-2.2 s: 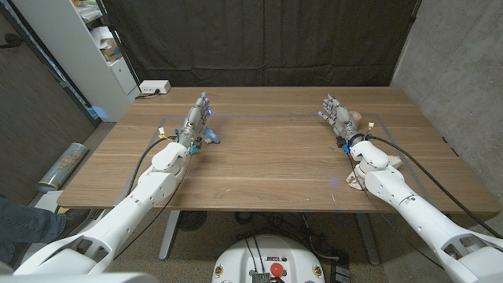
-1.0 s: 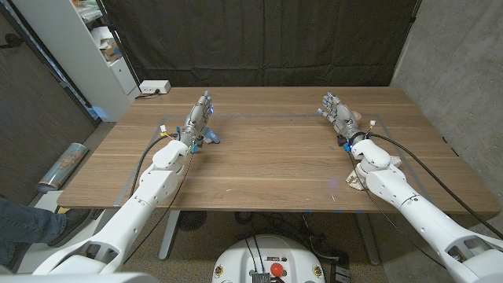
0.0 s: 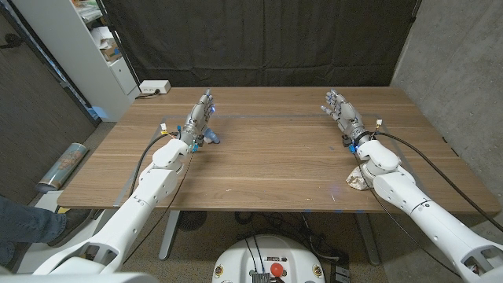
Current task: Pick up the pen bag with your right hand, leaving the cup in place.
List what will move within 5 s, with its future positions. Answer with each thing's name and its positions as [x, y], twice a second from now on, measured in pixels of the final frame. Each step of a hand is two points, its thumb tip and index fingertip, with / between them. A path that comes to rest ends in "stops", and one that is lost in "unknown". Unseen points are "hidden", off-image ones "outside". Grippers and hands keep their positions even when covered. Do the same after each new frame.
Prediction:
left robot hand: [207, 97]/[208, 90] [208, 96]/[210, 90] [210, 96]/[211, 90] [210, 96]/[212, 90] [211, 96]/[213, 89] [212, 94]/[214, 88] [212, 93]/[215, 87] stops
right robot hand: [321, 107]/[332, 90] [325, 106]/[336, 89] [329, 105]/[340, 88] [331, 103]/[343, 86] [333, 101]/[345, 84] [335, 100]/[346, 83] [337, 99]/[347, 83] [339, 100]/[348, 84] [341, 101]/[348, 86] [343, 102]/[349, 86] [345, 102]/[350, 87]

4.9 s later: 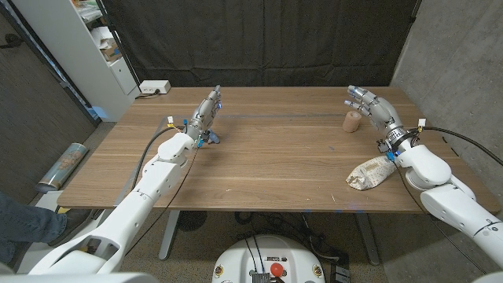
left robot hand: [215, 92]/[219, 86] [215, 93]/[219, 86] [216, 93]/[219, 86] [218, 93]/[221, 87] [220, 94]/[224, 88] [222, 93]/[225, 87] [224, 92]/[227, 86] stops
right robot hand: [345, 102]/[350, 86] [347, 102]/[352, 87] [351, 105]/[354, 91] [359, 111]/[360, 96] [363, 117]/[364, 103] [366, 119]/[366, 107] [369, 118]/[369, 109] [371, 120]/[371, 110] [372, 124]/[374, 112] [372, 130]/[376, 115] [369, 135]/[374, 119]

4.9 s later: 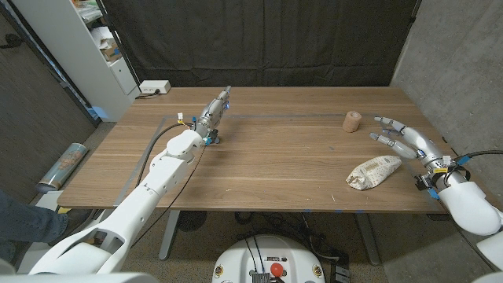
right robot hand: [370, 134]/[375, 118] [366, 138]/[371, 121] [365, 141]/[369, 122] [366, 146]/[368, 125] [367, 150]/[366, 128] [369, 155]/[368, 132] [372, 160]/[368, 136] [373, 163]/[369, 139] [376, 165]/[369, 142] [380, 168]/[367, 145] [386, 172]/[367, 148]

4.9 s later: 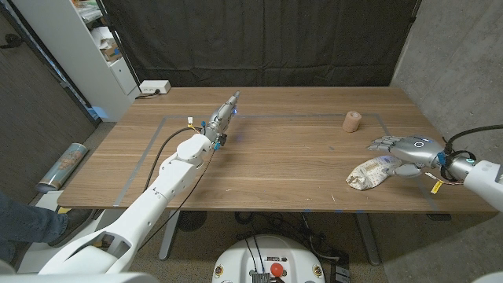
right robot hand: [386, 171]/[366, 148] [387, 174]/[368, 150] [385, 177]/[365, 152] [383, 178]/[363, 154] [382, 180]/[361, 155] [380, 182]/[362, 159] [380, 184]/[364, 161] [379, 182]/[365, 164] [378, 180]/[366, 165] [379, 177]/[369, 165] [381, 174]/[372, 164]

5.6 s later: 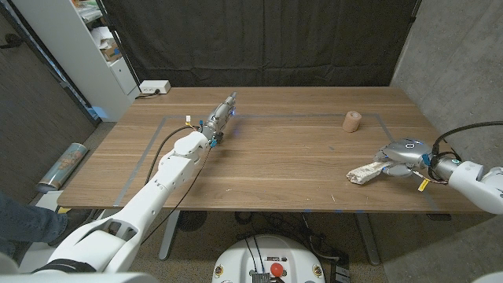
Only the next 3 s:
cream patterned pen bag: [373, 169] [372, 165] [371, 161] [373, 156] [373, 150] [374, 142] [376, 138]
right robot hand: [383, 170]/[375, 162] [382, 166]/[374, 159] [382, 161]/[374, 154] [383, 156]/[376, 149] [384, 149]/[378, 143] [386, 141]/[380, 135] [388, 138]/[382, 131]

